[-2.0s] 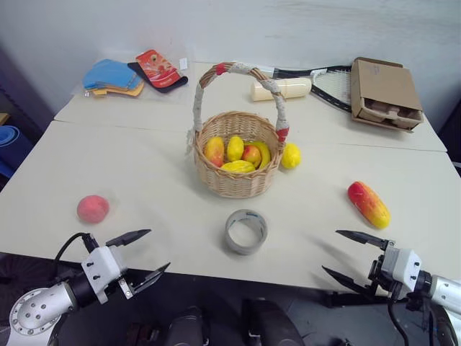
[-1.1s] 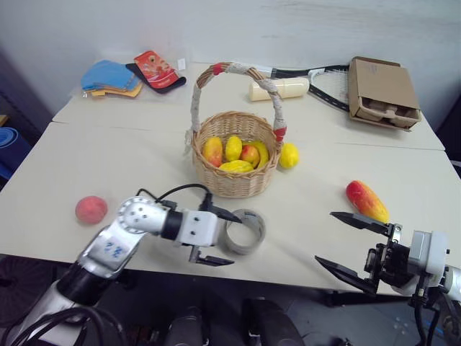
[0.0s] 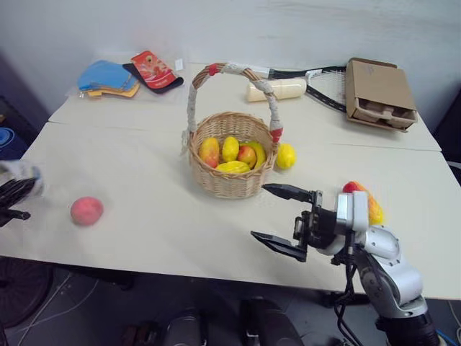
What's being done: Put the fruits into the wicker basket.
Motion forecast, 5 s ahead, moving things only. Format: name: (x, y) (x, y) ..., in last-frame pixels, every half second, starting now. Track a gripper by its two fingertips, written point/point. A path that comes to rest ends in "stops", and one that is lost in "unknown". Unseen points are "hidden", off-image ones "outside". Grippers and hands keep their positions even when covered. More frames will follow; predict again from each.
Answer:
clear tape roll: (20, 180) (28, 196) (54, 187) (50, 186) (50, 185) (53, 185) stops
pink peach: (86, 211) (85, 210) (91, 207) (93, 200) (103, 203) (118, 208) (133, 207) (151, 204) (180, 196) (194, 202) (197, 193)
left gripper: (33, 179)/(37, 179) (25, 205)/(29, 205) (24, 189)/(41, 210) (80, 186)/(90, 200) (91, 180)/(99, 191) (96, 175)/(105, 189) (126, 183)/(137, 204) (146, 201)/(155, 218) (148, 202)/(153, 211) (158, 183)/(168, 204) (189, 162)/(203, 189)
right gripper: (261, 186)/(251, 231) (269, 196)/(258, 237) (272, 200)/(262, 240) (268, 192)/(258, 232) (266, 187)/(255, 227) (265, 189)/(254, 228) (270, 202)/(260, 242) (276, 205)/(265, 243) (277, 205)/(267, 244) (278, 209)/(267, 247) (285, 207)/(272, 243)

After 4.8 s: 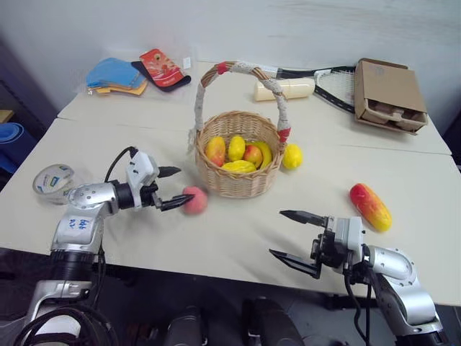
pink peach: (194, 200) (203, 183) (212, 165) (219, 153) (217, 155) (212, 154) stops
yellow lemon: (292, 156) (292, 156) (292, 156) (292, 156) (290, 156) (290, 153) (293, 146) (299, 144) (263, 147) (240, 153) (255, 156)
wicker basket: (239, 148) (239, 148) (239, 148) (239, 148) (237, 147) (234, 145) stops
left gripper: (181, 169)/(195, 195) (201, 152)/(216, 179) (221, 134)/(236, 162) (228, 119)/(243, 151) (171, 122)/(186, 158) (150, 126)/(168, 161) (155, 125)/(173, 161) (158, 129)/(174, 165) (158, 140)/(173, 178) (160, 148)/(174, 186) (195, 158)/(204, 199)
right gripper: (279, 212)/(269, 249) (294, 200)/(277, 233) (308, 189)/(286, 216) (329, 188)/(301, 209) (337, 165)/(306, 182) (307, 138)/(284, 154) (295, 135)/(277, 151) (302, 135)/(283, 154) (260, 136)/(242, 157) (234, 141)/(218, 169) (345, 188)/(322, 216)

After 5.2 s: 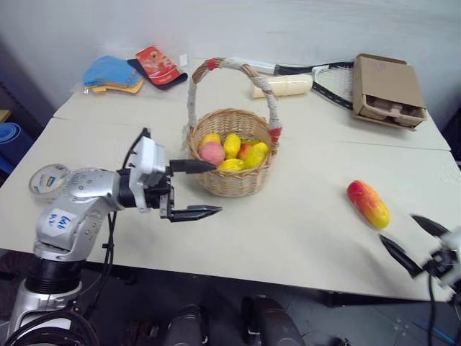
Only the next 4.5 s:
clear tape roll: (54, 184) (45, 195) (42, 195) (39, 195) (39, 191) (39, 191) (29, 197) (35, 194) (37, 194) (40, 192)
pink peach: (212, 154) (200, 158) (200, 158) (200, 157) (204, 157) (201, 160) (192, 161) (219, 159) (317, 139) (350, 140)
yellow lemon: (256, 156) (242, 157) (243, 157) (243, 157) (249, 154) (247, 155) (239, 156) (267, 162) (362, 162) (390, 170)
long red-yellow mango: (368, 204) (354, 198) (342, 195) (287, 176) (214, 134) (227, 151) (218, 150) (247, 151) (351, 147) (383, 153)
wicker basket: (233, 145) (219, 149) (219, 149) (220, 148) (225, 146) (223, 146) (213, 147) (244, 146) (349, 140) (381, 146)
left gripper: (217, 167)/(223, 208) (231, 176)/(237, 216) (208, 179)/(217, 217) (176, 182)/(190, 216) (153, 172)/(176, 200) (150, 169)/(174, 198) (153, 169)/(177, 199) (168, 169)/(189, 201) (200, 161)/(213, 193) (197, 173)/(208, 206)
right gripper: (411, 215)/(379, 234) (405, 200)/(374, 220) (360, 186)/(338, 202) (284, 159)/(269, 177) (216, 124)/(202, 145) (237, 149)/(230, 186) (258, 122)/(247, 144) (267, 132)/(265, 139) (378, 126)/(373, 131) (426, 142)/(410, 151)

